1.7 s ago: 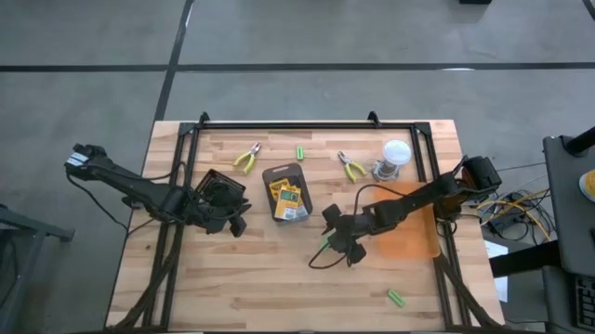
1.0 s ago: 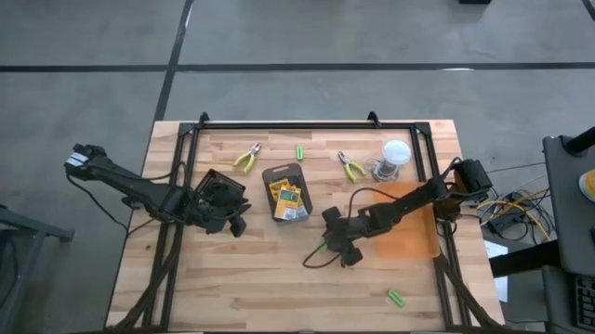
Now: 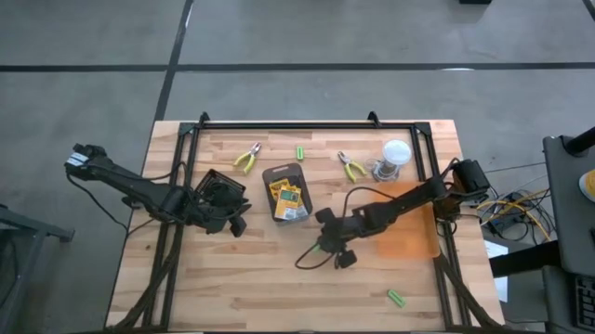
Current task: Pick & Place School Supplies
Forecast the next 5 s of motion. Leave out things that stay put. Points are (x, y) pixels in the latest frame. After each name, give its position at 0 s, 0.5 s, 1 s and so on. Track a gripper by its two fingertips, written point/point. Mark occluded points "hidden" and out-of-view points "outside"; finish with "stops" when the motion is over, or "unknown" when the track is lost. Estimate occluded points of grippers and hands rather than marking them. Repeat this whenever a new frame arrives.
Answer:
green battery pair: (321, 244) (311, 235) (302, 225) (293, 216) (291, 217) (290, 218) (288, 219) (287, 220) (292, 227) (297, 232) (297, 232)
robot's left gripper: (248, 200)/(251, 204) (255, 203)/(258, 206) (268, 219)/(268, 222) (263, 217)/(263, 219) (266, 215)/(266, 216) (280, 218)/(281, 220) (281, 219)/(282, 221) (281, 218)/(282, 220) (282, 214)/(282, 216) (282, 222)/(282, 223) (270, 228)/(270, 231)
robot's right gripper: (319, 248)/(318, 244) (315, 227)/(314, 223) (308, 221)/(308, 216) (295, 218)/(295, 213) (292, 219)/(292, 214) (290, 220)/(290, 216) (290, 220)/(290, 216) (287, 222)/(287, 217) (287, 222)/(287, 219) (291, 223)/(291, 220) (301, 228)/(301, 225)

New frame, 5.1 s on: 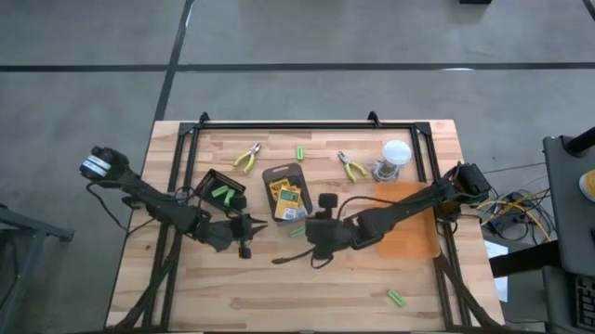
packaged yellow multimeter: (287, 192) (287, 192) (287, 192) (288, 190) (290, 182) (292, 177) stops
robot's left gripper: (267, 222)/(268, 225) (278, 230)/(278, 233) (287, 222)/(288, 224) (280, 229)/(280, 231) (280, 208)/(280, 210) (288, 219)/(288, 221) (287, 224)/(288, 226) (288, 218)/(289, 220) (290, 219)/(293, 223) (288, 225)/(294, 236) (289, 225)/(295, 236)
robot's right gripper: (306, 221)/(306, 219) (329, 196)/(330, 194) (348, 190)/(350, 188) (357, 191)/(358, 188) (358, 191)/(359, 188) (358, 191)/(359, 189) (355, 192)/(357, 190) stops

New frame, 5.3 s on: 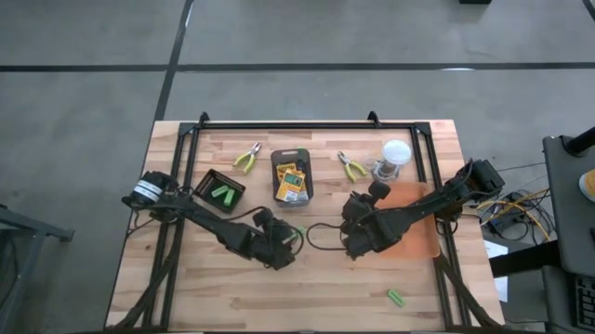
robot's left gripper: (288, 225)/(295, 237) (286, 225)/(293, 237) (286, 226)/(292, 238) (286, 226)/(292, 238) (288, 229)/(290, 234) (289, 230)/(289, 230) (296, 228)/(297, 238) (304, 224)/(304, 236) (300, 220)/(301, 232) (297, 222)/(298, 234) (296, 225)/(297, 237)

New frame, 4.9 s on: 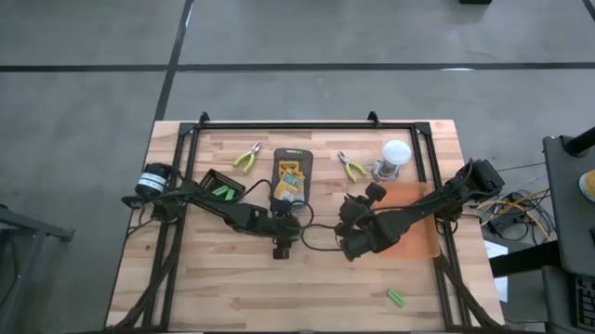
robot's left gripper: (297, 226)/(297, 238) (297, 224)/(297, 236) (296, 227)/(296, 239) (296, 229)/(296, 242) (295, 230)/(296, 242) (295, 226)/(297, 238) (295, 226)/(298, 237) (295, 230)/(298, 242) (293, 235)/(296, 247) (291, 238)/(293, 249) (291, 240)/(293, 246)

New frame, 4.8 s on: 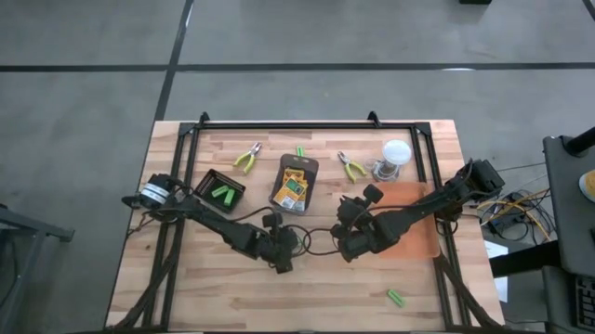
green battery pair: (297, 238) (296, 239) (294, 238) (284, 228) (265, 207) (246, 190) hidden hidden hidden hidden hidden
robot's left gripper: (291, 239)/(293, 247) (291, 239)/(293, 245) (291, 235)/(293, 241) (283, 223)/(286, 229) (261, 203)/(265, 208) (240, 186)/(245, 190) (230, 178)/(235, 181) (222, 186)/(228, 189) (223, 197)/(228, 199) (224, 197)/(231, 200) (224, 192)/(233, 196)

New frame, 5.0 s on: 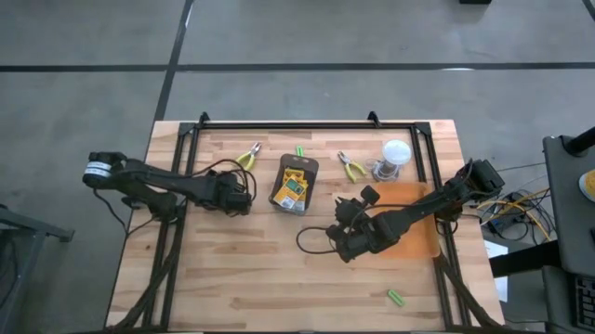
robot's left gripper: (224, 192)/(233, 196) (243, 177)/(251, 183) (273, 187)/(278, 196) (281, 218)/(279, 229) (260, 227)/(254, 239) (250, 242)/(242, 252) stops
robot's right gripper: (336, 200)/(338, 198) (336, 200)/(338, 198) (336, 200)/(338, 198) (336, 200)/(338, 198) (337, 200)/(338, 197) (325, 204)/(327, 202) (320, 253)/(320, 250) (342, 280)/(343, 278) (368, 282)/(370, 280) (379, 295)/(381, 293) (390, 304)/(393, 301)

